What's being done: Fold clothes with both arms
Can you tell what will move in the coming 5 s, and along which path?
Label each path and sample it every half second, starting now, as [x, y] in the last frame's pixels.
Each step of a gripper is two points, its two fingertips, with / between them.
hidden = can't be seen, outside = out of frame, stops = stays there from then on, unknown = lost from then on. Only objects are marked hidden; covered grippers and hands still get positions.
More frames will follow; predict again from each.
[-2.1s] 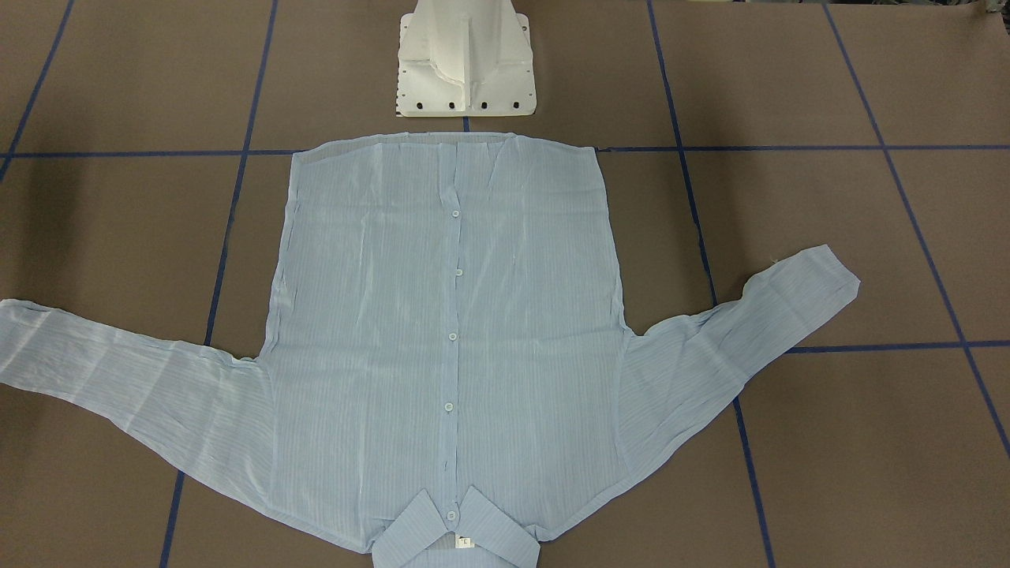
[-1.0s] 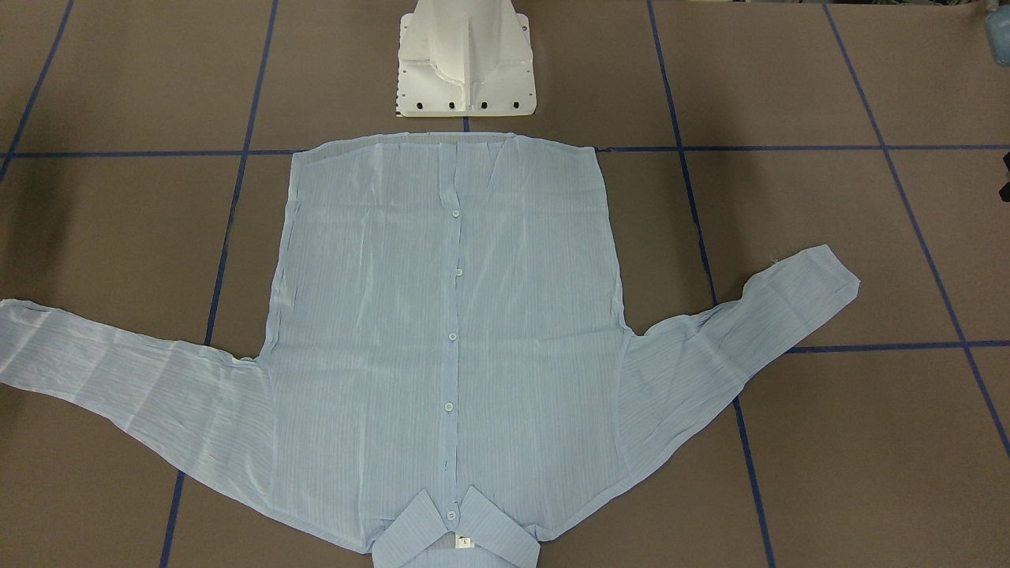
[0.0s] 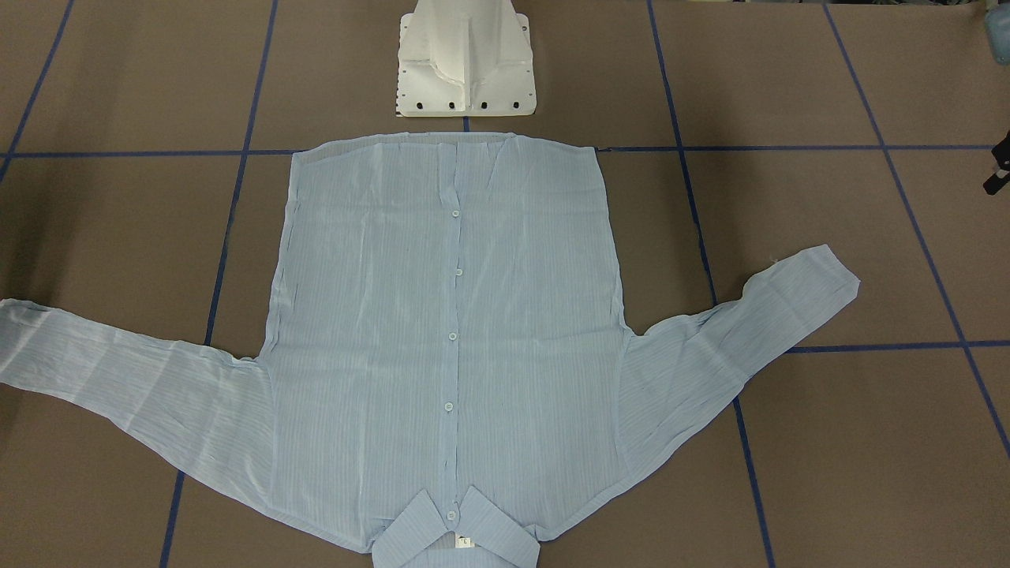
robot's right gripper: outside outside outside outside outside outside outside outside outside [50, 360]/[50, 359] [243, 344]/[243, 344]

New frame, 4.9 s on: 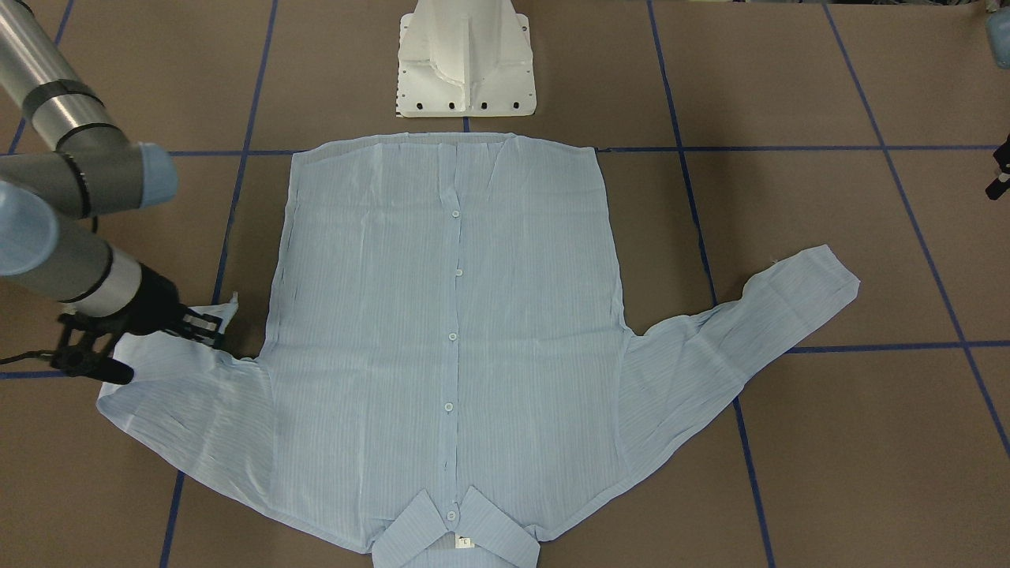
light blue button-up shirt: [461, 347] [474, 345] [486, 344] stops
robot's left gripper: outside/[992, 198] outside/[991, 199] outside/[991, 198] outside/[990, 198] outside/[973, 242] [954, 290]/[902, 278] [898, 287]/[853, 279] [880, 285]/[839, 278] [867, 284]/[828, 276] [862, 284]/[831, 279] [836, 288]/[832, 287]
robot's right gripper: [215, 344]/[214, 344] [403, 345]/[403, 345] [547, 345]/[546, 345] [580, 350]/[579, 350] [596, 370]/[585, 365] [625, 366]/[574, 348] [578, 363]/[527, 344] [536, 364]/[487, 346] [526, 364]/[477, 346] [523, 364]/[475, 345] [517, 362]/[469, 344]

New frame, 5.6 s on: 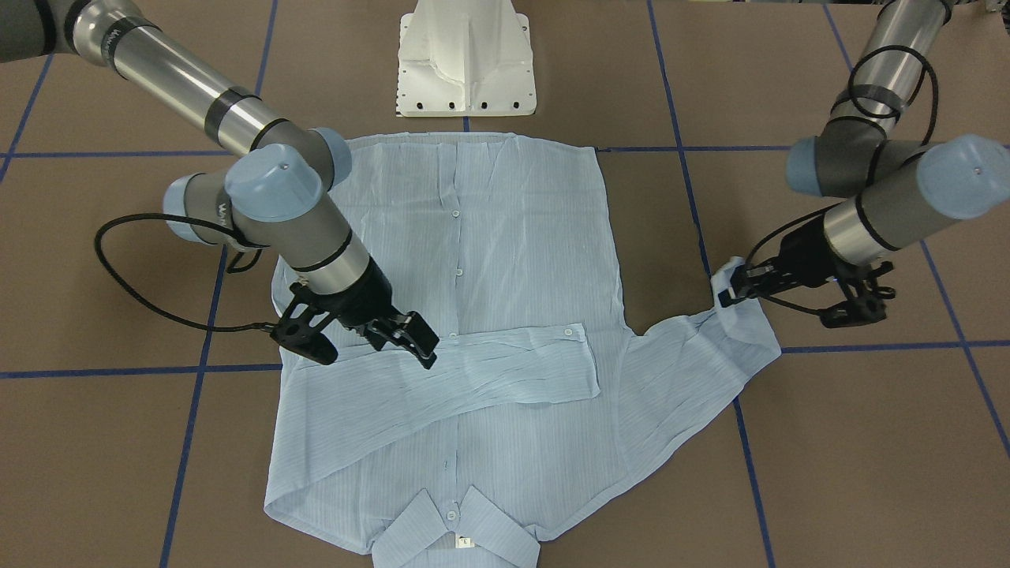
light blue button-up shirt: [481, 346] [466, 344] [455, 342] stops
robot's left gripper: [726, 302]/[725, 302] [549, 307]/[548, 307] [401, 319]/[401, 319] [351, 313]/[349, 313] [354, 290]/[311, 296] [454, 262]/[410, 263] [492, 270]/[449, 269] [495, 273]/[452, 271] [505, 268]/[463, 266] [509, 265]/[467, 262] [514, 265]/[473, 263]
robot's right gripper: [436, 366]/[390, 349] [298, 378]/[251, 364] [187, 385]/[139, 372] [166, 377]/[119, 364] [215, 322]/[170, 312] [295, 238]/[254, 230] [328, 181]/[290, 169] [314, 172]/[282, 159] [313, 170]/[286, 159] [313, 167]/[289, 157] [307, 163]/[295, 158]

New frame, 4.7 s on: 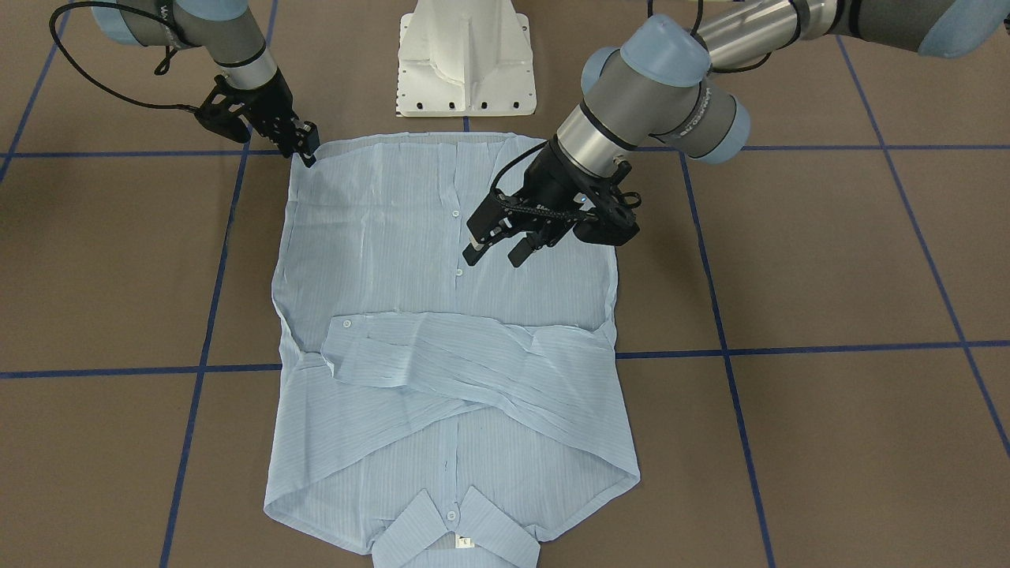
light blue button-up shirt: [451, 341] [451, 341] [451, 341] [451, 341] [451, 341] [451, 341] [451, 341] [451, 341] [450, 338] [450, 326] [450, 311]
robot's left gripper: [509, 265]/[467, 262] [519, 263]/[478, 261] [540, 235]/[503, 235] [586, 179]/[552, 182] [601, 159]/[571, 164] [595, 146]/[569, 152] [594, 146]/[572, 151] [582, 150]/[582, 150] [575, 128]/[574, 128] [569, 89]/[569, 89] [575, 80]/[574, 80]
robot's right gripper: [313, 167]/[291, 158] [301, 161]/[297, 159] [296, 154]/[296, 154] [300, 145]/[300, 145] [302, 144]/[302, 144] [302, 145]/[302, 145] [303, 145]/[303, 145] [303, 145]/[303, 145] [302, 141]/[302, 141] [297, 113]/[297, 113] [282, 107]/[282, 107]

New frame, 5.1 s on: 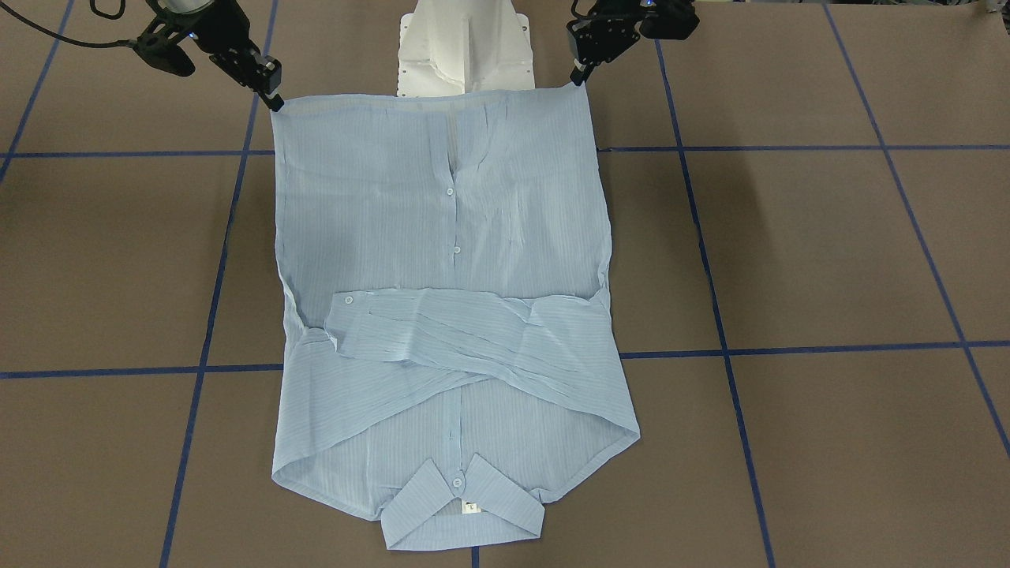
light blue button-up shirt: [450, 309] [451, 332] [452, 354] [454, 374] [454, 382] [454, 390] stops
robot's left gripper: [575, 86]/[575, 86] [598, 161]/[597, 161] [636, 217]/[636, 217] [634, 300]/[633, 300] [644, 371]/[643, 371] [645, 406]/[645, 406] [648, 413]/[648, 413] [649, 418]/[649, 418] [651, 421]/[649, 422] [678, 418]/[646, 427] [679, 416]/[646, 425]
robot's right gripper: [279, 112]/[279, 112] [258, 168]/[258, 168] [256, 242]/[256, 242] [263, 314]/[263, 314] [262, 375]/[262, 375] [265, 421]/[265, 421] [263, 437]/[263, 437] [252, 440]/[252, 440] [256, 442]/[255, 441] [279, 453]/[258, 430] [288, 378]/[252, 346]

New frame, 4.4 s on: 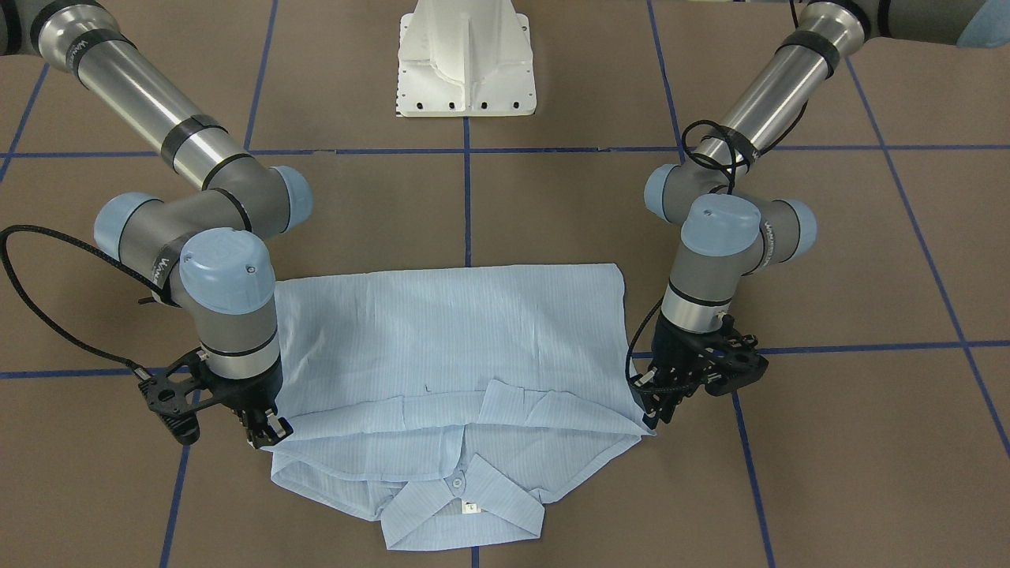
light blue button-up shirt: [454, 393] [454, 393] [453, 393] [453, 393] [453, 393] [435, 351] [406, 282] [382, 224] stops
robot's left gripper: [672, 420]/[647, 427] [679, 416]/[646, 426] [678, 416]/[645, 425] [677, 415]/[644, 424] [677, 415]/[644, 424] [676, 415]/[642, 423] [657, 402]/[623, 409] [611, 325]/[582, 330] [562, 256]/[531, 264] [559, 240]/[530, 252] [568, 235]/[541, 247]
robot's right gripper: [275, 454]/[258, 435] [289, 398]/[253, 365] [292, 333]/[259, 303] [298, 313]/[268, 283] [291, 303]/[284, 296] [282, 254]/[282, 253] [304, 124]/[304, 124] [324, 54]/[323, 53] [323, 127]/[295, 105] [303, 216]/[275, 186] [297, 234]/[269, 203]

